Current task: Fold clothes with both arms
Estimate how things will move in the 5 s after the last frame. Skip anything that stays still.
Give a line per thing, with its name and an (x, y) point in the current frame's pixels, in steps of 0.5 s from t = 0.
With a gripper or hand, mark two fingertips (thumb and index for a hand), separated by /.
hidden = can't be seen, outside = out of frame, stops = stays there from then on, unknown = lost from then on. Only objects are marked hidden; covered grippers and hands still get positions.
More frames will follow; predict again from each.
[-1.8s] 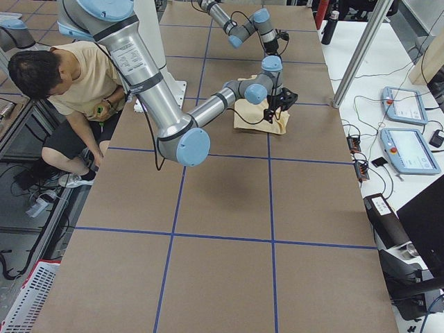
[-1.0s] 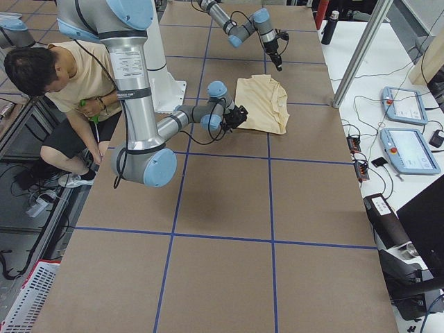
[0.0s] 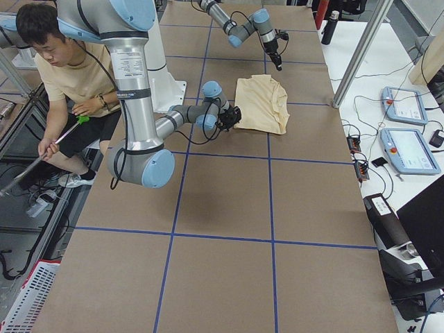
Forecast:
pale yellow shirt: (262, 104) (262, 104) (262, 104) (262, 104) (262, 104) (262, 104) (262, 104) (259, 106) (251, 109) (239, 111) (227, 114)
green-handled reacher stick: (44, 155) (52, 117) (57, 98) (61, 91) (65, 87) (68, 88) (71, 89) (71, 89) (70, 89) (68, 91) (65, 93)
hand on the left: (57, 146)/(52, 154) (55, 114)/(51, 119) (57, 98)/(52, 101) (60, 90)/(55, 93) (65, 87)/(60, 90) (69, 89)/(68, 94) (74, 91)/(76, 98) (75, 93)/(77, 100) (74, 94)/(75, 101) (71, 96)/(69, 101) (68, 98)/(64, 101)
hand on the right: (75, 106)/(73, 113) (81, 104)/(78, 110) (72, 86)/(68, 90) (56, 60)/(51, 61) (49, 47)/(43, 47) (53, 50)/(47, 51) (57, 53)/(52, 54) (59, 54)/(53, 55) (57, 55)/(52, 56) (53, 56)/(48, 57) (49, 57)/(43, 57)
robot's left gripper: (279, 70)/(281, 71) (280, 70)/(281, 71) (279, 70)/(281, 71) (279, 70)/(280, 71) (279, 70)/(280, 71) (279, 70)/(281, 71) (279, 70)/(281, 71) (279, 70)/(281, 71) (279, 70)/(281, 71) (274, 69)/(276, 70) (264, 69)/(266, 70)
robot's right gripper: (238, 123)/(229, 130) (238, 124)/(230, 130) (235, 126)/(234, 126) (233, 124)/(233, 124) (233, 126)/(233, 126) (238, 125)/(230, 131) (236, 126)/(235, 127) (234, 124)/(234, 124) (206, 120)/(206, 121) (180, 115)/(176, 118) (187, 106)/(175, 114)

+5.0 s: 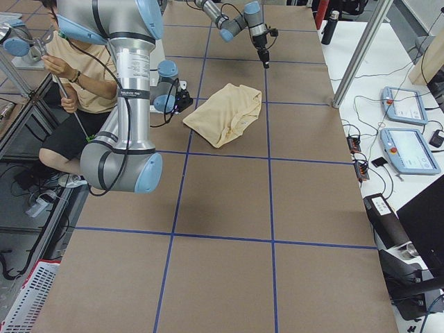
pale yellow shirt: (225, 114) (225, 114) (225, 114) (225, 114) (225, 114) (226, 114) (226, 114) (227, 114) (240, 102) (248, 95) (249, 95)
green-handled reacher stick: (65, 93) (66, 98) (67, 101) (67, 101) (67, 101) (68, 101) (69, 100) (71, 100) stops
hand on the left: (68, 98)/(63, 101) (71, 103)/(66, 106) (73, 107)/(68, 110) (73, 107)/(68, 110) (74, 108)/(69, 111) (75, 109)/(70, 112) (76, 109)/(71, 112) (78, 109)/(73, 112) stops
hand on the right: (49, 58)/(42, 58) (47, 65)/(41, 65) (46, 70)/(40, 70) (47, 71)/(41, 71) (48, 72)/(42, 73) (49, 71)/(43, 71) (49, 68)/(43, 68) (50, 66)/(44, 65) (51, 66)/(45, 64) (52, 65)/(46, 64) (54, 64)/(48, 64)
robot's left gripper: (262, 70)/(264, 70) (241, 79)/(243, 80) (232, 83)/(234, 86) (229, 84)/(231, 87) (229, 84)/(231, 87) (229, 84)/(230, 86) (229, 85)/(230, 86) (234, 83)/(234, 83) (262, 74)/(262, 74) (282, 72)/(283, 73) (280, 65)/(282, 67)
robot's right gripper: (190, 105)/(177, 114) (225, 104)/(212, 115) (244, 107)/(232, 119) (247, 108)/(235, 119) (248, 107)/(236, 119) (249, 107)/(237, 119) (249, 107)/(237, 119) (250, 107)/(238, 119) (250, 105)/(238, 117) (251, 102)/(239, 114) (244, 94)/(232, 105)

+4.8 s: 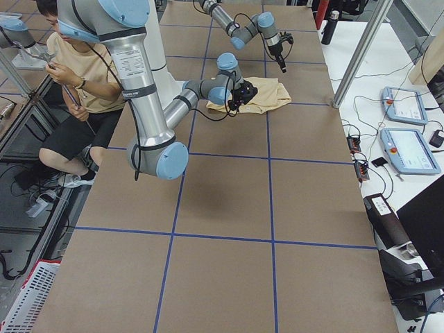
green-handled reacher stick: (73, 101) (74, 101) (75, 101) (68, 112) (58, 125) (49, 138) (57, 142) (69, 145) (82, 148) (85, 146) (87, 144)
hand on the left: (80, 108)/(75, 112) (82, 109)/(76, 112) (83, 109)/(77, 112) (77, 115)/(72, 119) (70, 122)/(66, 128) (62, 128)/(59, 137) (67, 124)/(64, 132) (75, 118)/(72, 124) (82, 111)/(79, 117) stops
hand on the right: (53, 65)/(47, 65) (55, 64)/(49, 64) (57, 64)/(50, 64) (65, 77)/(60, 80) (75, 94)/(71, 99) (84, 111)/(82, 119) (85, 116)/(82, 124) (83, 119)/(80, 126) stops
robot's left gripper: (283, 69)/(285, 72) (277, 61)/(279, 64) (277, 61)/(278, 63) (277, 61)/(278, 63) (277, 61)/(278, 63) (277, 61)/(278, 63) (277, 60)/(278, 62) (273, 58)/(275, 60) (249, 60)/(252, 60) (221, 71)/(224, 72) (208, 77)/(211, 78)
robot's right gripper: (249, 98)/(238, 109) (235, 93)/(223, 103) (222, 97)/(210, 107) (221, 101)/(209, 110) (222, 102)/(212, 109) (223, 102)/(213, 109) (220, 104)/(220, 105) (220, 102)/(220, 103) (215, 101)/(215, 102) (211, 101)/(210, 101) (209, 101)/(208, 101)

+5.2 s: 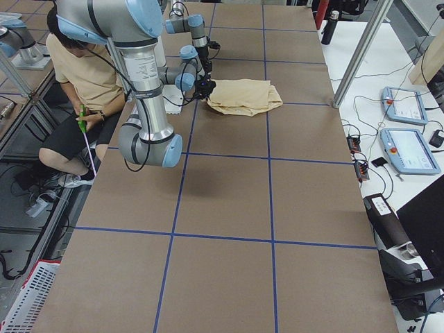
hand on the right: (80, 119)/(78, 125) (82, 122)/(79, 127) (83, 125)/(81, 130) (85, 125)/(83, 130) (86, 125)/(83, 130) (87, 125)/(84, 130) (85, 120)/(83, 127) (84, 117)/(82, 125) (85, 117)/(82, 125) (85, 117)/(83, 125) outside
robot's left gripper: (206, 78)/(209, 79) (203, 80)/(206, 81) (203, 81)/(205, 82) (202, 80)/(202, 80) (197, 68)/(197, 69) (222, 60)/(223, 60) (244, 65)/(245, 65) (261, 71)/(261, 71) (267, 71)/(272, 72) (274, 61)/(279, 63) (278, 37)/(278, 41)
robot's right gripper: (209, 101)/(208, 101) (209, 101)/(208, 101) (209, 101)/(208, 101) (208, 100)/(207, 100) (202, 94)/(201, 94) (224, 92)/(224, 92) (245, 95)/(245, 96) (265, 102)/(265, 102) (282, 100)/(275, 107) (299, 100)/(289, 112) (310, 125)/(304, 139)

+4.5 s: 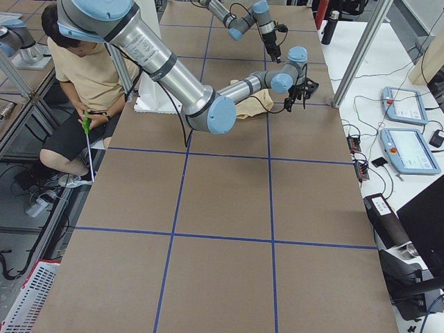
hand on the right: (85, 117)/(83, 125) outside outside outside outside (92, 123)/(90, 130) (89, 124)/(89, 133) stops
robot's left gripper: (274, 61)/(279, 63) (278, 37)/(278, 41) (280, 1)/(276, 6) outside outside outside outside stops
robot's right gripper: (299, 100)/(289, 112) (310, 125)/(304, 139) (313, 174)/(315, 195) (301, 201)/(304, 226) (295, 200)/(297, 225) (273, 185)/(272, 207) (262, 181)/(261, 203) (256, 186)/(255, 208) (251, 193)/(251, 216) (251, 194)/(251, 217) (248, 197)/(248, 220)

